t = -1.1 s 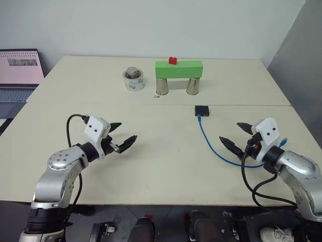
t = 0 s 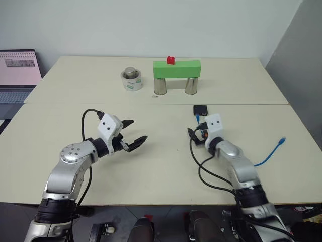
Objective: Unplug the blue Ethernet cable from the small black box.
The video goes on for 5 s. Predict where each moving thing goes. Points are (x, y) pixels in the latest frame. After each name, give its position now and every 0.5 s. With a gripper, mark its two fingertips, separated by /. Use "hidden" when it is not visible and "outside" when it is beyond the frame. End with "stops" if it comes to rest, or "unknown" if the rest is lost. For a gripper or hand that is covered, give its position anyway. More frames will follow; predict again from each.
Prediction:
small black box: (202, 111) (201, 110) (195, 115) (177, 137) (170, 133) (163, 136) (161, 137) (163, 138) (165, 139) stops
blue Ethernet cable: (234, 163) (234, 162) (235, 164) (243, 174) (240, 165) (236, 157) (235, 154) (234, 156) (233, 160) (235, 163) (235, 163)
left gripper: (134, 121)/(147, 136) (136, 123)/(149, 137) (138, 126)/(150, 140) (141, 133)/(151, 148) (148, 139)/(155, 150) (158, 138)/(161, 145) (162, 136)/(163, 141) (163, 136)/(164, 141) (165, 137)/(165, 143) stops
right gripper: (204, 120)/(188, 128) (201, 116)/(192, 121) (199, 120)/(196, 122) (191, 143)/(190, 145) (187, 138)/(186, 140) (183, 138)/(183, 141) (182, 137)/(182, 140) (184, 137)/(182, 144) (183, 136)/(180, 149) (179, 140)/(176, 151) (177, 143)/(175, 150)

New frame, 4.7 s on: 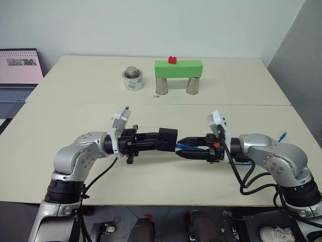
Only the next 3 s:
small black box: (168, 140) (167, 140) (167, 147) (156, 144) (138, 125) (119, 119) (109, 120)
blue Ethernet cable: (235, 163) (235, 162) (235, 171) (245, 165) (248, 163) stops
left gripper: (167, 138)/(167, 144) (166, 138)/(167, 144) (166, 144)/(165, 150) (156, 142)/(155, 148) (138, 124)/(140, 129) (117, 117)/(123, 122) (105, 124)/(119, 129)
right gripper: (178, 142)/(175, 152) (177, 145)/(175, 149) (182, 151)/(180, 156) (203, 124)/(202, 127) (199, 121)/(193, 135) (189, 122)/(181, 142) (186, 127)/(179, 146)

